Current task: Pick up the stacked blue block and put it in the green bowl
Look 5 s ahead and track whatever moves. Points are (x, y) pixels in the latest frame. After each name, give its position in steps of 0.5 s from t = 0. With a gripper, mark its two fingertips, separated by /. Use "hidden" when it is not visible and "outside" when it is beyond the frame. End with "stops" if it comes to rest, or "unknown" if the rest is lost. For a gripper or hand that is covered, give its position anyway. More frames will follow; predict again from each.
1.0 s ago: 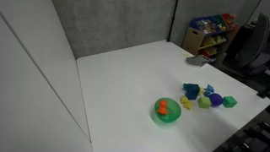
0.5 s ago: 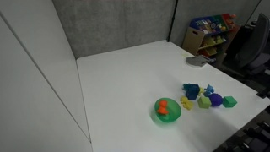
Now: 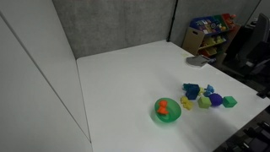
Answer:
dark blue block: (193, 90) (193, 90) (193, 90) (193, 90) (193, 90) (193, 90) (193, 90) (194, 90) (193, 87) (187, 94) (178, 104)
gripper: (265, 74)/(247, 73) (244, 66)/(224, 66) (229, 66)/(211, 66) (222, 77)/(205, 76) (216, 86)/(201, 85) (208, 86)/(193, 85) (205, 86)/(191, 86) (200, 90)/(190, 89) (200, 86)/(192, 86) (189, 87)/(181, 88) (182, 97)/(173, 99)

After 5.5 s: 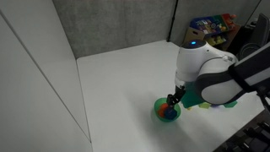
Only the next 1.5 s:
gripper: (189, 103)/(174, 107) (212, 99)/(194, 105) (237, 77)/(219, 84) (256, 59)/(239, 64)

